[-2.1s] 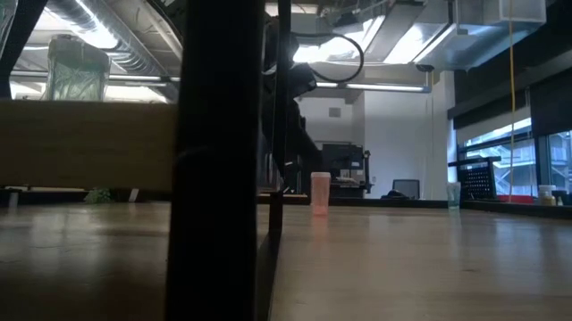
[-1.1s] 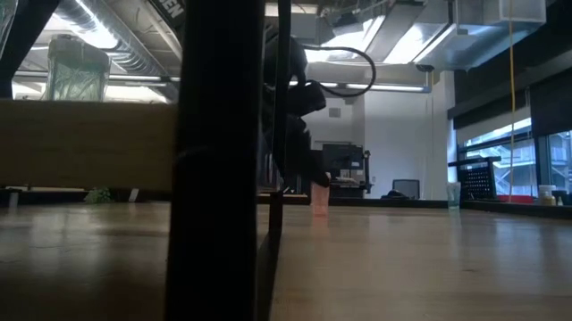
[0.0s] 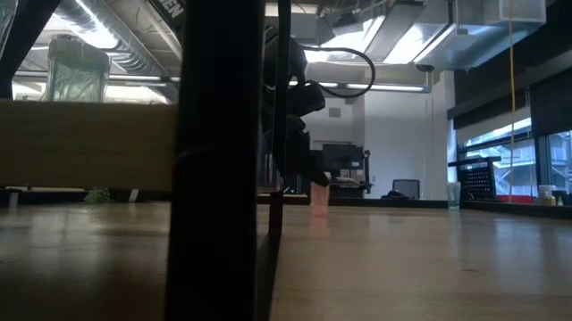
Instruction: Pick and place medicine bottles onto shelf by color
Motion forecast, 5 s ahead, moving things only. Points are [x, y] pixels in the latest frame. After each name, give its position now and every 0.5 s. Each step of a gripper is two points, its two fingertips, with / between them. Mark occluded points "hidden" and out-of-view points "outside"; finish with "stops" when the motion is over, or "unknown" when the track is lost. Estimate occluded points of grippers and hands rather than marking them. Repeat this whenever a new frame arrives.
pink medicine bottle: [319, 193] [284, 162] hidden [113, 75] [39, 82] [31, 88] [28, 100] [24, 103] [18, 103] [11, 103] [4, 99]
robot's left gripper: [327, 184]/[327, 185] [294, 156]/[294, 155] [229, 83]/[227, 77] [143, 55]/[133, 43] [76, 76]/[58, 61] [65, 97]/[43, 85] [63, 110]/[38, 99] [53, 116]/[27, 106] [44, 119]/[7, 105] [44, 117]/[6, 103] [33, 82]/outside

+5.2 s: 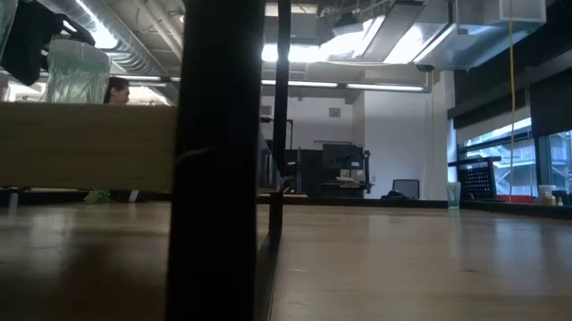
robot's left gripper: [38, 83]/outside [86, 44]/[56, 21] [66, 29]/[44, 5] outside outside outside outside [24, 41]/outside [157, 29]/[143, 9] [160, 105]/[141, 91] [150, 133]/[126, 118]

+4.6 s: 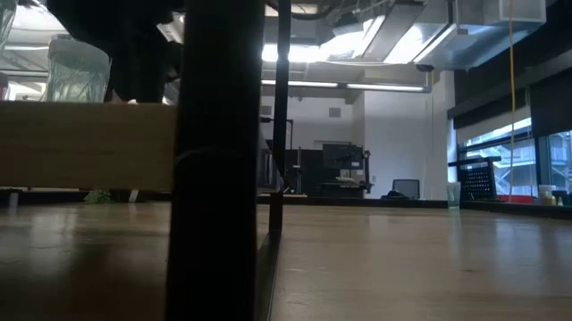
green medicine bottle: [76, 86] [76, 86] [76, 86] [64, 82] [51, 78] [46, 76] [50, 78] [55, 80] stops
robot's left gripper: [159, 116]/[139, 103] [151, 132]/[127, 117] [144, 130]/[117, 113] [136, 126]/[106, 107] [127, 122]/[95, 101] [136, 126]/[105, 108] [164, 106]/[146, 92] [202, 58]/[201, 46] [204, 55]/[207, 48] [208, 70]/[212, 67] [206, 74]/[211, 71]
robot's right gripper: outside outside outside outside outside outside outside outside [376, 50]/[385, 54] [419, 123]/[431, 121] [427, 145]/[437, 144]

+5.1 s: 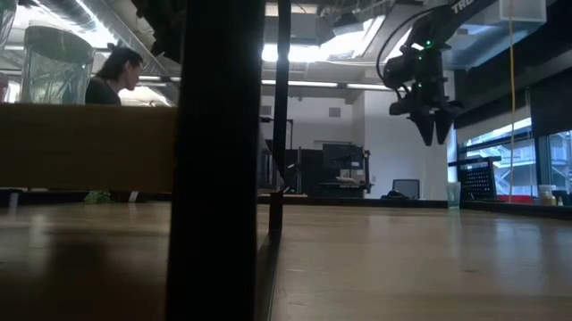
green medicine bottle: [454, 195] [454, 195] [454, 195] [454, 195] [454, 195] [453, 195] [452, 195] [431, 185] [376, 156] [318, 140] [297, 157]
robot's right gripper: [428, 146]/[438, 145] [429, 147]/[439, 146] [436, 164]/[453, 162] [436, 177]/[453, 175] [442, 186]/[459, 182] [445, 190]/[458, 187] [445, 189]/[454, 187] [437, 183]/[445, 181] [373, 145]/[377, 146] [321, 119]/[323, 121] [297, 153]/[298, 154]

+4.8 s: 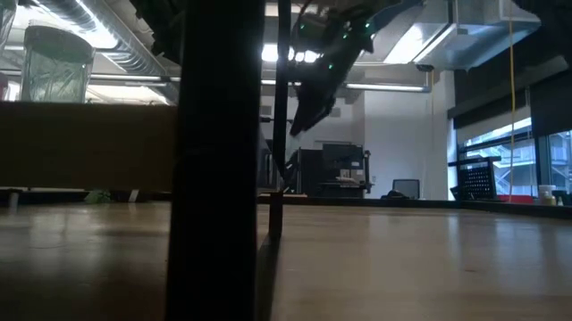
green medicine bottle: [289, 146] [308, 174] [323, 192] stops
robot's left gripper: [204, 76]/[209, 74] [201, 78]/[206, 76] [201, 78]/[206, 76] [201, 78]/[206, 76] [203, 77]/[207, 75] [241, 93]/[242, 89] [277, 127]/[278, 124] [313, 146]/[314, 144] [313, 157]/[315, 156] stops
robot's right gripper: [295, 131]/[296, 133] [311, 169]/[311, 170] [325, 184]/[324, 183] [327, 187]/[325, 185] [313, 142]/[312, 143] [310, 79]/[312, 83] [337, 27]/[340, 33] [353, 23]/[355, 28] [355, 4]/[352, 15] stops

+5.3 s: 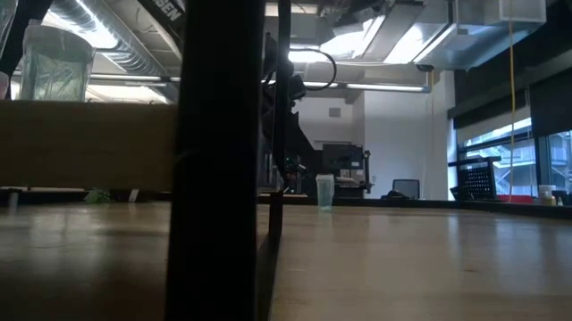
green medicine bottle: [325, 193] [325, 193] [325, 193] [325, 193] [325, 193] [325, 193] [325, 189] [307, 171] [276, 149] hidden hidden
robot's left gripper: [311, 156]/[315, 156] [311, 167]/[316, 167] [324, 172]/[329, 172] [322, 183]/[327, 184] [325, 183]/[332, 184] [326, 183]/[331, 184] [327, 183]/[330, 184] [319, 155]/[321, 154] [286, 139]/[288, 137] [256, 111]/[259, 108] [212, 75]/[215, 71]

